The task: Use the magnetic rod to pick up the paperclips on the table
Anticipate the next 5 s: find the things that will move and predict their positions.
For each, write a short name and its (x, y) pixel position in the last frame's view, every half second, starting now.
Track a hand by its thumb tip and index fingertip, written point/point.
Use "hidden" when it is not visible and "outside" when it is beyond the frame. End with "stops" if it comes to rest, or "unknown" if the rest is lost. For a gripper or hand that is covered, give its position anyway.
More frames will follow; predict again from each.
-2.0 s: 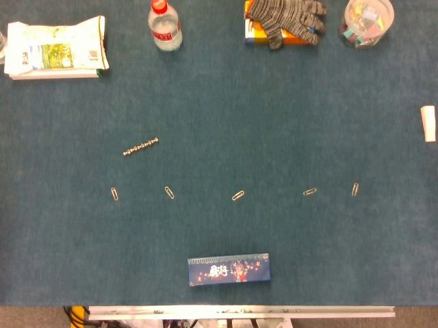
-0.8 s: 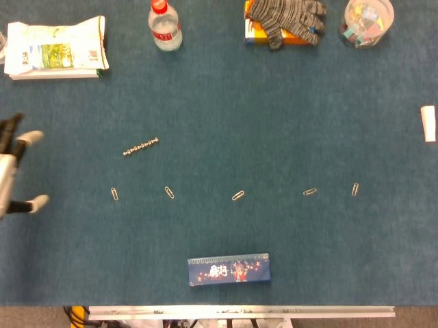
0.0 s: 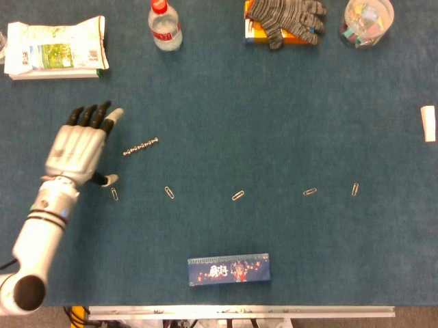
left robot hand: (116, 177)/(122, 111) (129, 165)/(134, 100) (133, 160)/(138, 96) (133, 156)/(136, 93) (133, 154)/(137, 91) (134, 150)/(138, 88) (142, 149)/(147, 85) (136, 152)/(141, 89) (130, 140)/(131, 78) (130, 153)/(134, 93) (126, 158)/(128, 123)

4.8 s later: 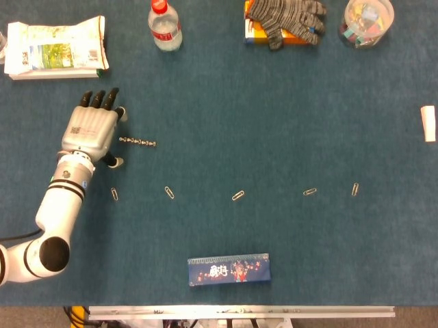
beaded metal magnetic rod: (138, 141) (138, 141) (138, 141) (138, 141) (138, 141) (139, 143) (139, 142) (137, 143) (127, 157) (116, 180) (109, 195)
left robot hand: (122, 160)/(125, 119) (131, 156)/(133, 128) (136, 151)/(136, 133) (136, 149)/(135, 135) (135, 146)/(133, 138) (136, 146)/(133, 139) (138, 147)/(133, 141) (135, 148)/(130, 142) (125, 162)/(120, 156) (114, 185)/(108, 178) (106, 201)/(100, 194)

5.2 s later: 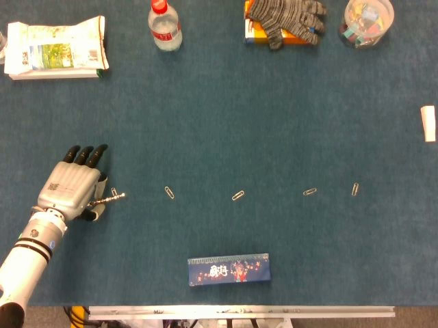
beaded metal magnetic rod: (107, 200) (101, 199) (111, 197) (139, 197) (151, 200) (156, 197) (168, 189) (189, 175) (212, 160) (237, 151) (257, 151)
silver paperclip: (114, 194) (115, 194) (126, 194) (155, 195) (166, 198) (170, 195) (183, 188) (204, 174) (226, 159) (249, 154) (263, 163)
silver paperclip: (169, 193) (169, 193) (169, 193) (169, 193) (168, 194) (174, 191) (187, 183) (208, 170) (231, 155) (254, 150) (271, 163)
left robot hand: (103, 205)/(98, 198) (98, 204)/(93, 197) (107, 202)/(101, 195) (136, 202)/(131, 195) (146, 205)/(142, 198) (151, 202)/(147, 195) (163, 194)/(159, 187) (185, 180)/(181, 173) (207, 164)/(204, 158) (230, 154)/(233, 134) (245, 153)/(264, 100)

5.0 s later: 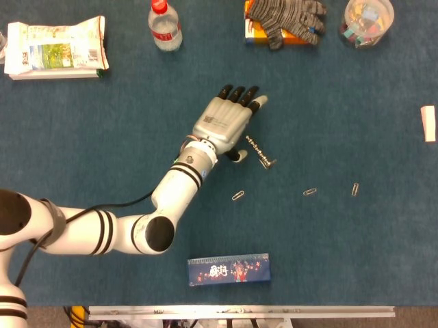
left robot hand: (246, 152)/(266, 98) (175, 162)/(193, 111) (92, 185)/(103, 141) (34, 208)/(35, 173) outside outside outside outside outside outside outside
right robot hand: outside outside outside (433, 168)/(433, 111) (410, 167)/(396, 114) (383, 167)/(357, 120) (363, 167)/(334, 123) (330, 162)/(297, 134) (298, 154)/(269, 139) (283, 154)/(255, 141) (274, 154)/(245, 142)

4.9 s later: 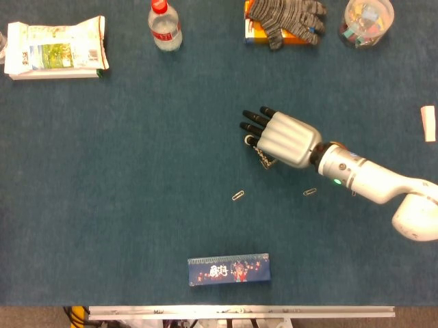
beaded metal magnetic rod: (259, 151) (259, 151) (261, 150) (261, 150) (265, 148) (267, 148) (267, 148) (278, 145) (281, 145) stops
silver paperclip: (264, 164) (264, 164) (263, 163) (263, 163) (264, 162) (264, 161) (264, 161) (264, 150) (266, 147) stops
silver paperclip: (272, 163) (272, 163) (271, 164) (271, 164) (271, 165) (271, 165) (271, 165) (266, 157) stops
right robot hand: (276, 153)/(247, 141) (270, 156)/(241, 144) (287, 147)/(261, 133) (276, 154)/(248, 141) (281, 152)/(255, 140) (294, 150)/(268, 135) (283, 150)/(257, 136) (301, 148)/(274, 134) (306, 151)/(280, 134) (306, 151)/(281, 129) (300, 150)/(276, 126)

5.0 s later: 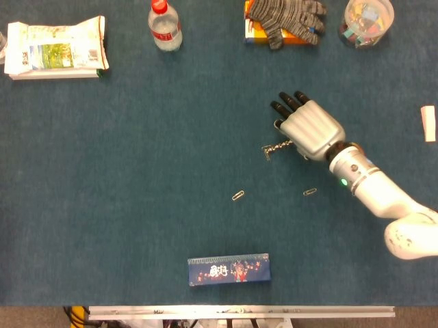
beaded metal magnetic rod: (282, 145) (282, 145) (282, 145) (282, 145) (282, 145) (282, 146) (284, 147) (290, 149) (302, 163) (322, 182) (330, 193)
silver paperclip: (267, 147) (267, 147) (267, 147) (267, 147) (267, 147) (268, 147) (270, 147) (276, 148) (289, 161) (309, 179) (317, 190)
silver paperclip: (267, 154) (267, 154) (267, 154) (267, 154) (267, 155) (267, 155) (268, 155) (274, 154) (288, 166) (308, 185) (315, 195)
right robot hand: (300, 150)/(276, 126) (299, 149)/(282, 127) (295, 148)/(280, 131) (292, 147)/(280, 132) (291, 146)/(282, 136) (291, 147)/(285, 139) (293, 148)/(287, 141) (299, 151)/(292, 143) (312, 165)/(306, 158) (332, 186)/(325, 178) (339, 197)/(332, 188)

